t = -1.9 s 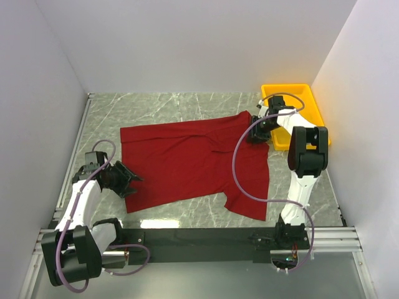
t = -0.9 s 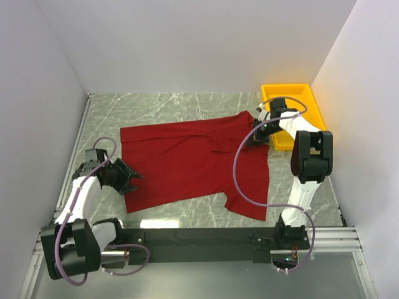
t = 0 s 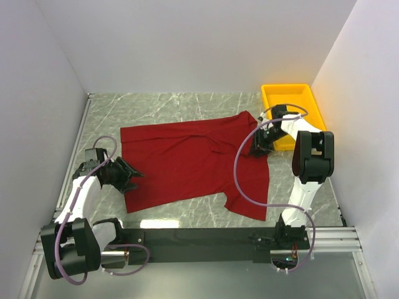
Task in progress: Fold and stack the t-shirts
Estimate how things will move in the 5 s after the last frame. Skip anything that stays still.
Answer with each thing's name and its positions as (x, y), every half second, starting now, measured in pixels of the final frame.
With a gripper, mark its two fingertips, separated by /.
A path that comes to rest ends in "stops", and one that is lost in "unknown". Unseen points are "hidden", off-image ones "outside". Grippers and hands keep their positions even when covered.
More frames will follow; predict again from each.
robot's left gripper: (137, 185)/(143, 175) (137, 184)/(143, 174) (137, 183)/(143, 173) (137, 183)/(143, 173) (137, 183)/(143, 174) (137, 183)/(143, 174) (137, 183)/(143, 174) (132, 171)/(138, 162) (127, 157)/(133, 147) stops
robot's right gripper: (249, 155)/(253, 156) (219, 152)/(222, 146) (216, 153)/(218, 147) (215, 152)/(217, 149) (215, 151)/(215, 151) (211, 150)/(211, 150) (208, 151)/(210, 148) (236, 122)/(239, 121) (244, 121)/(248, 121) stops

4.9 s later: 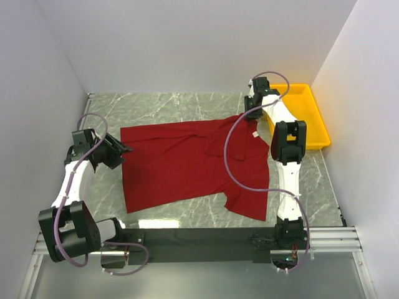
robot's left gripper: (125, 159)/(131, 149) (124, 158)/(131, 149) (124, 158)/(130, 149) (123, 159)/(129, 150) (123, 159)/(129, 150) (123, 159)/(129, 150) (123, 159)/(129, 150) (122, 161)/(128, 151) (126, 182)/(133, 172) (134, 206)/(140, 197) (131, 210)/(136, 200)
robot's right gripper: (245, 120)/(249, 120) (247, 120)/(247, 120) (248, 121)/(250, 121) (248, 111)/(252, 111) (247, 111)/(250, 111) (248, 116)/(248, 116) (250, 116)/(250, 116) (249, 107)/(256, 108) (254, 150)/(258, 142) (267, 188)/(268, 179) (266, 179)/(268, 171)

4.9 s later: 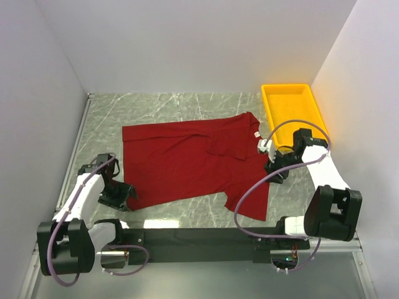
red t-shirt: (198, 162) (198, 162) (198, 162) (198, 162) (198, 161) (199, 158) (198, 153) (197, 147) stops
robot's left gripper: (131, 210)/(136, 199) (133, 209)/(135, 206) (132, 201)/(132, 201) (133, 198)/(133, 198) (134, 198)/(134, 198) (131, 193)/(131, 193) (127, 177)/(127, 177) (124, 169)/(124, 169) (127, 165)/(127, 165) (128, 161)/(128, 161) (130, 159)/(130, 159)
robot's right gripper: (265, 181)/(268, 172) (267, 177)/(270, 169) (273, 193)/(272, 184) (267, 200)/(263, 190) (264, 190)/(264, 190) (267, 176)/(267, 176) (264, 160)/(264, 160) (264, 150)/(264, 150) (262, 144)/(262, 144) (261, 143)/(261, 143) (260, 141)/(260, 141)

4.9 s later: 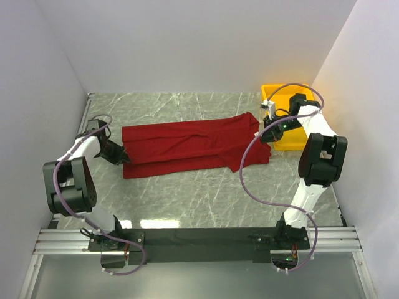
robot's left gripper: (130, 160)/(130, 160) (130, 157)/(130, 157) (130, 157)/(130, 157) (129, 154)/(132, 149) (120, 152)/(124, 145) (95, 139)/(108, 126) (101, 154)/(113, 141) stops
robot's right gripper: (260, 142)/(260, 142) (260, 140)/(260, 140) (258, 141)/(258, 141) (256, 136)/(257, 136) (256, 133)/(258, 131) (241, 167)/(241, 160) (235, 170)/(235, 163) (233, 170)/(233, 167) (233, 166)/(233, 166) (230, 172)/(231, 167) (231, 168)/(231, 168)

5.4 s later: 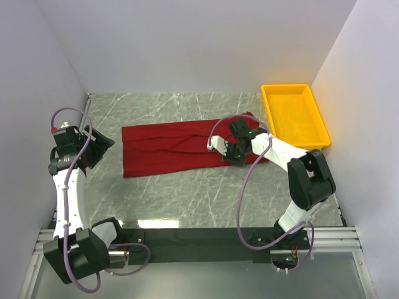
robot's right gripper: (233, 164)/(233, 164) (227, 137)/(227, 137) (228, 127)/(228, 127) (224, 124)/(225, 121) (253, 135)/(256, 131) (259, 144)/(262, 140) (257, 144)/(261, 139) (258, 142)/(259, 141) (256, 136)/(256, 136) (249, 124)/(249, 124) (246, 121)/(246, 121)

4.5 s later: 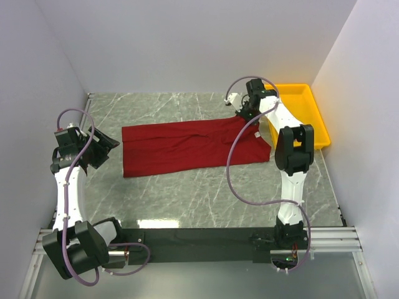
robot's right gripper: (249, 124)/(249, 124) (246, 121)/(246, 121) (244, 122)/(250, 115) (232, 128)/(235, 120) (224, 130)/(226, 123) (226, 134)/(227, 128) (226, 131)/(226, 131) (225, 127)/(225, 127) (217, 125)/(217, 125) (216, 123)/(217, 120) (225, 128)/(229, 120)

